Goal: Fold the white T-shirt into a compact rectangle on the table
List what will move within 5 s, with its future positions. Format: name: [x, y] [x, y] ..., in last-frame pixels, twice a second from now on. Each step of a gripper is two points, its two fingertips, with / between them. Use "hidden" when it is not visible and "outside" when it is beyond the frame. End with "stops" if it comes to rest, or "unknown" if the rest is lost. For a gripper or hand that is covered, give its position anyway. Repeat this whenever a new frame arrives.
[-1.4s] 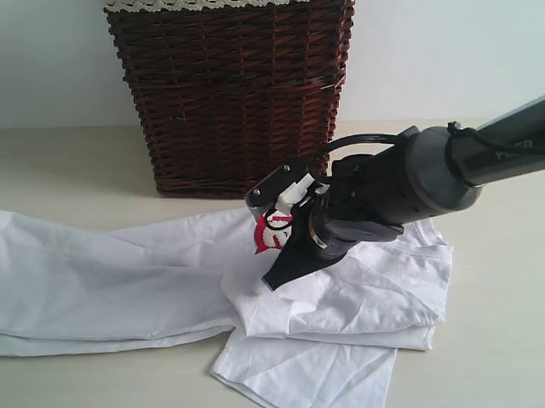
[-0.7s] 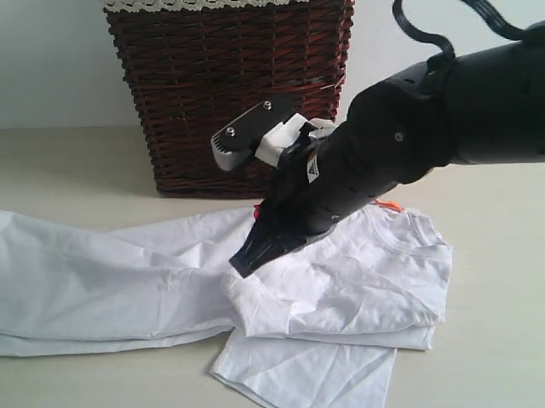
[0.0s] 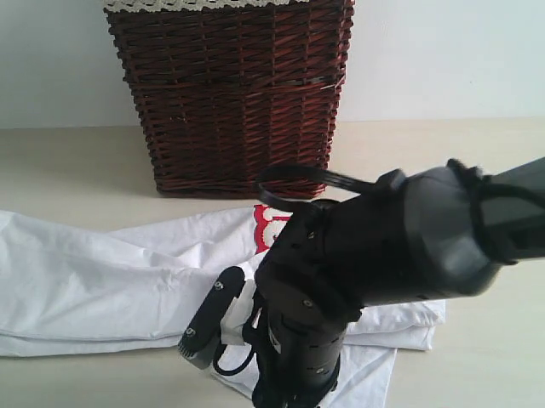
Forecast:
robot's right gripper: outside/[300, 370] [293, 406]/[297, 396] outside [339, 352]/[339, 349] [300, 261]/[299, 258] [272, 254]/[271, 251] [288, 233]/[291, 185] [303, 280]/[303, 279] [307, 304]/[307, 304] [352, 272]/[368, 265] [335, 274]/[351, 269]

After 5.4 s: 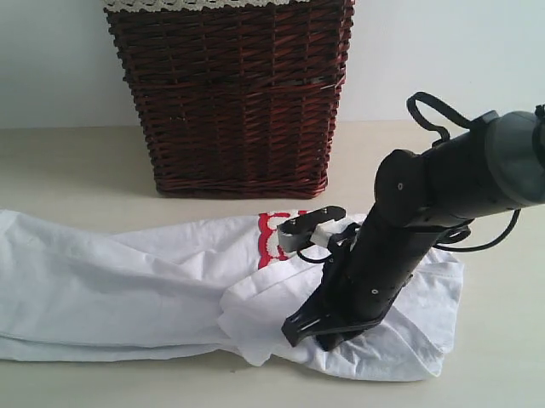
white T-shirt: [230, 292] [230, 291] [230, 291] [230, 291] [227, 289] [238, 299] [328, 325] [341, 321] [280, 316] [235, 333] [233, 333]
robot's right gripper: [324, 342]/[324, 342] [390, 323]/[391, 323] [433, 268]/[483, 265] [405, 277]/[448, 281] [396, 276]/[434, 281] [421, 310]/[426, 311] outside outside [324, 180]/[331, 181] [122, 297]/[146, 295] [82, 284]/[140, 272]

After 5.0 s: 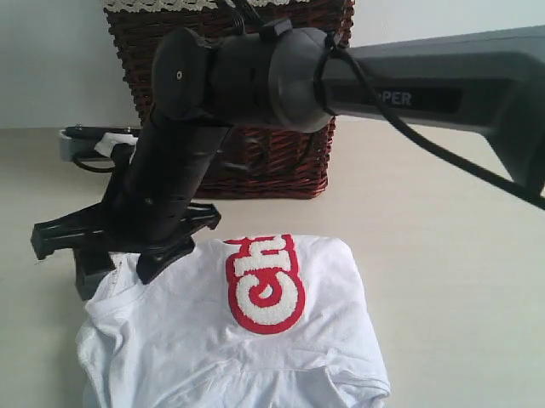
white T-shirt: [233, 333] [233, 333] [269, 329] [294, 324] [301, 321] stops
robot's right gripper: [82, 284]/[140, 272] [255, 308]/[255, 307] [296, 321]/[296, 321] [342, 303]/[342, 303] [363, 172]/[364, 171] outside outside outside outside outside outside

